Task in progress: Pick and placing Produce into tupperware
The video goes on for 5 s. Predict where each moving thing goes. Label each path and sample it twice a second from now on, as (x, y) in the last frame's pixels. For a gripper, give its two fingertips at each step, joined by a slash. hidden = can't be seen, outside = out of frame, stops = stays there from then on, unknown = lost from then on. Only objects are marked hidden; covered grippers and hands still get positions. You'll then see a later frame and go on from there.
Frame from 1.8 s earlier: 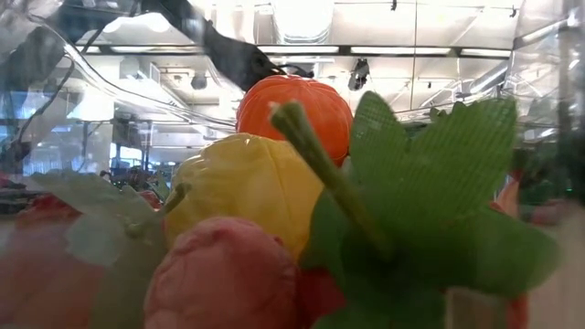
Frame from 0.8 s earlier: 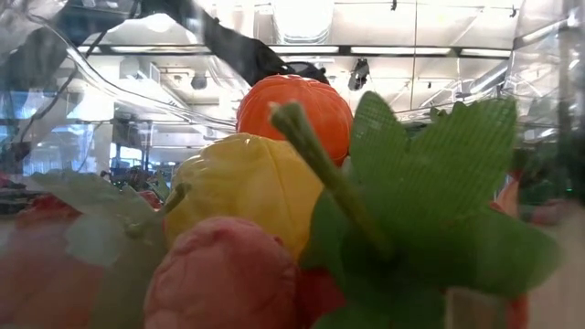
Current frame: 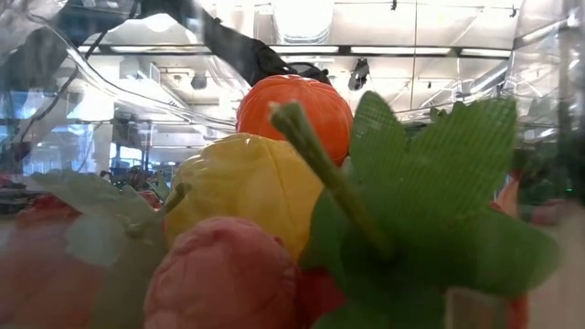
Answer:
robot's left gripper: (306, 198)/(325, 197) (302, 202)/(320, 200) (308, 201)/(326, 198) (304, 213)/(321, 210) (318, 203)/(333, 200) (315, 209)/(329, 207) (316, 209)/(326, 208) (319, 210)/(328, 209) (348, 153)/(356, 147) (313, 161)/(321, 160) (305, 184)/(317, 182)

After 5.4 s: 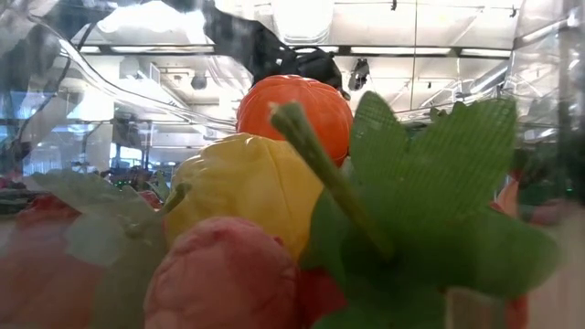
robot's left gripper: (308, 195)/(331, 191) (314, 206)/(335, 203) (319, 203)/(333, 201) (308, 210)/(323, 209) (309, 210)/(327, 209) (311, 218)/(323, 217) (312, 219)/(323, 219) (313, 218)/(317, 218) (331, 132)/(335, 129) outside outside

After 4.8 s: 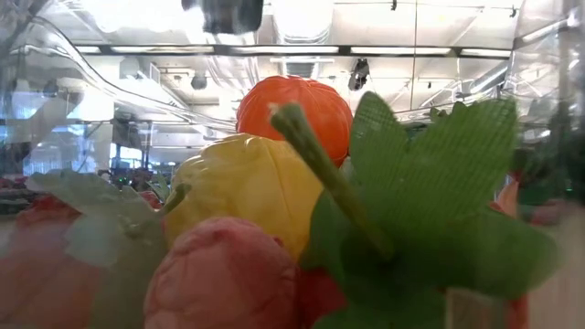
robot's left gripper: outside outside (341, 42)/outside (285, 95)/(296, 67) (304, 88)/(311, 61) (309, 64)/(319, 25) outside outside (289, 41)/(295, 17) (278, 79)/(286, 60) (295, 64)/(303, 43)
robot's right gripper: outside outside outside outside outside outside outside outside (364, 47)/(390, 57) (364, 48)/(388, 55) (360, 57)/(382, 62)

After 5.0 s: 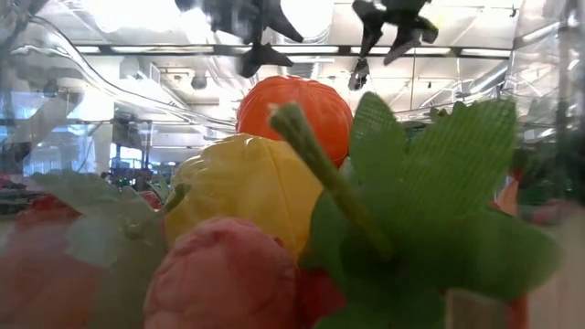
robot's left gripper: (295, 64)/(303, 43) (278, 93)/(289, 73) (225, 92)/(237, 75) (211, 103)/(223, 87) (209, 107)/(221, 91) (209, 107)/(221, 92) (209, 107)/(221, 92) (216, 111)/(226, 97) (224, 116)/(233, 98) (227, 105)/(234, 80) (263, 85)/(266, 62)
robot's right gripper: (360, 57)/(382, 62) (342, 120)/(363, 126) (327, 164)/(349, 173) (328, 180)/(354, 186) (322, 200)/(348, 204) (327, 207)/(346, 209) (316, 166)/(332, 173) (318, 41)/(327, 64) outside/(364, 15) outside outside

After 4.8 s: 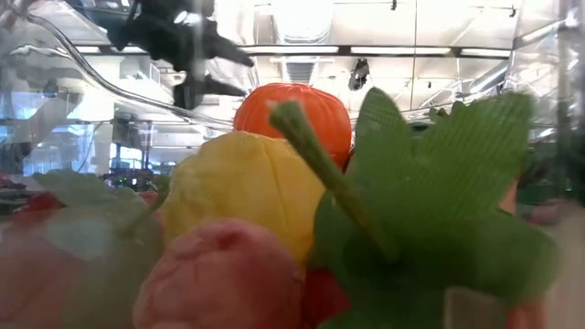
clear plastic container: (290, 174) (290, 173) (291, 172) (297, 169) (302, 166) (300, 166) (301, 166) (309, 166) (321, 166) stops
orange toy pumpkin: (292, 129) (292, 129) (292, 129) (300, 132) (308, 134) (307, 134) (307, 135) (312, 136) (319, 136) stops
yellow toy lemon: (244, 208) (249, 209) (255, 209) (276, 209) (292, 209) (291, 209) (291, 209) (300, 210) (312, 210) stops
wrinkled pink fruit: (220, 287) (225, 286) (230, 286) (261, 282) (289, 279) (287, 278) (287, 277) (302, 276) (326, 275) stops
robot's left gripper: (241, 95)/(248, 69) (286, 131)/(289, 118) (309, 180)/(317, 176) (313, 183)/(322, 182) (309, 170)/(318, 166) (321, 192)/(331, 189) (331, 189)/(346, 178) (292, 197)/(302, 195) (301, 194)/(311, 192) (284, 177)/(281, 177) (314, 160)/(314, 148)

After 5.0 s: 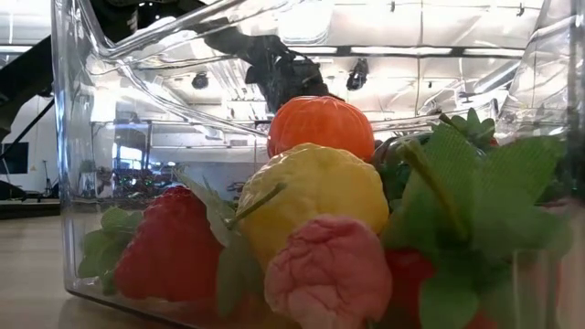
robot's left gripper: (314, 160)/(314, 148) (331, 139)/(336, 116) (292, 155)/(298, 134) (235, 107)/(238, 84) (183, 97)/(183, 67) (197, 91)/(194, 62) (207, 97)/(206, 68) (207, 86)/(204, 56) (204, 85)/(201, 55) (210, 93)/(210, 66) (239, 159)/(250, 137)
robot's right gripper: outside outside outside (376, 60)/(376, 61) (354, 158)/(354, 158) (327, 197)/(327, 197) (335, 199)/(335, 199) (326, 212)/(326, 212) (270, 185)/(270, 185) (296, 149)/(296, 149) (320, 73)/(334, 78)

